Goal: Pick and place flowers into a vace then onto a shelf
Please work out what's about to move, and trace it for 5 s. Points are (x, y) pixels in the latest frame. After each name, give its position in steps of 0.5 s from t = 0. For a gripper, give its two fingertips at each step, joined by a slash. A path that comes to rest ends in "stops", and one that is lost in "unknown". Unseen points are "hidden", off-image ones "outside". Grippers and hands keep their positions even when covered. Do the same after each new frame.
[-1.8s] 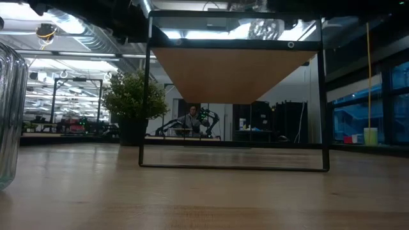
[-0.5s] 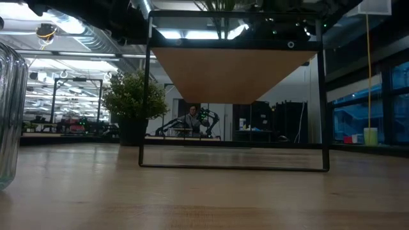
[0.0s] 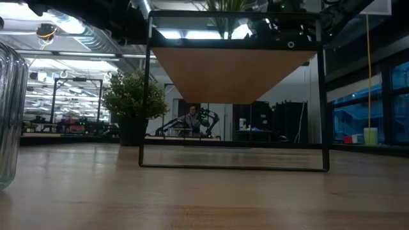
robot's left gripper: (167, 42)/(167, 42) (167, 42)/(167, 42) (166, 43)/(166, 43) (166, 43)/(166, 43) (166, 43)/(166, 43) (148, 22)/(148, 22) (126, 35)/(126, 34) (132, 32)/(122, 20) (140, 17)/outside (77, 63)/(33, 38) outside
robot's right gripper: (223, 52)/(223, 55) (224, 55)/(224, 58) (224, 54)/(224, 60) (226, 59)/(227, 65) (244, 45)/(243, 53) (280, 44)/(279, 48) (294, 29)/(293, 30) (293, 28)/(293, 28) (293, 28)/(293, 29) (297, 24)/(296, 24) (299, 13)/(299, 14)

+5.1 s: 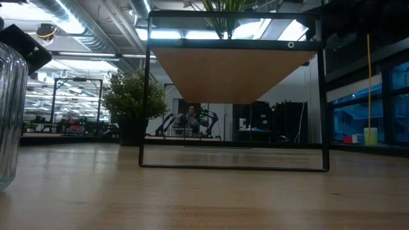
robot's left gripper: outside outside outside outside (22, 154)/outside outside outside (10, 108)/outside outside (17, 98)/outside (15, 105)/outside
robot's right gripper: (299, 13)/(299, 13) (304, 7)/(303, 8) (304, 6)/(304, 6) (304, 6)/(304, 6) (302, 8)/(302, 9) (292, 27)/(292, 27) (286, 40)/(286, 40) (277, 40)/(277, 41) (276, 38)/(276, 39) (279, 31)/(279, 31) (279, 31)/(279, 31)

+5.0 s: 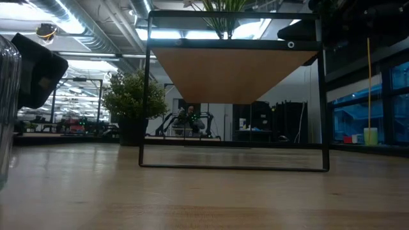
ribbed clear glass jar: (4, 109) (6, 107) (15, 87) (38, 48) (75, 14) (127, 20) (152, 17) (188, 16) (212, 19) (223, 24) (224, 27)
robot's left gripper: (15, 105)/outside (4, 103)/outside (20, 98)/outside (54, 27)/outside outside (132, 25)/(124, 5) (155, 23)/(150, 1) (191, 25)/(189, 6) (215, 34)/(216, 17) (225, 42)/(228, 26) (225, 46)/(227, 26)
robot's right gripper: (279, 31)/(279, 31) (279, 31)/(279, 31) (279, 31)/(279, 31) (279, 31)/(279, 31) (280, 30)/(279, 30) (285, 24)/(284, 25) (293, 16)/(292, 16) stops

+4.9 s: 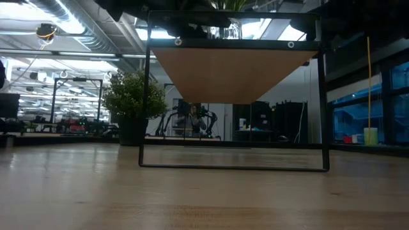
robot's left gripper: (225, 45)/(227, 26) (225, 44)/(227, 23) (226, 43)/(226, 23) (225, 43)/(226, 23) (223, 39)/(223, 17) (202, 37)/(198, 21) (166, 37)/(164, 29) (133, 39)/(133, 38) (119, 46)/(119, 46) (113, 43)/(113, 43) (113, 42)/(113, 42)
robot's right gripper: (293, 18)/(293, 19) (294, 23)/(294, 24) (294, 23)/(294, 24) (294, 23)/(294, 24) (294, 23)/(294, 24) (294, 24)/(294, 24) (295, 19)/(295, 19) (316, 8)/(316, 9) (345, 10)/(345, 10) (337, 22)/(337, 22) (332, 31)/(332, 31)

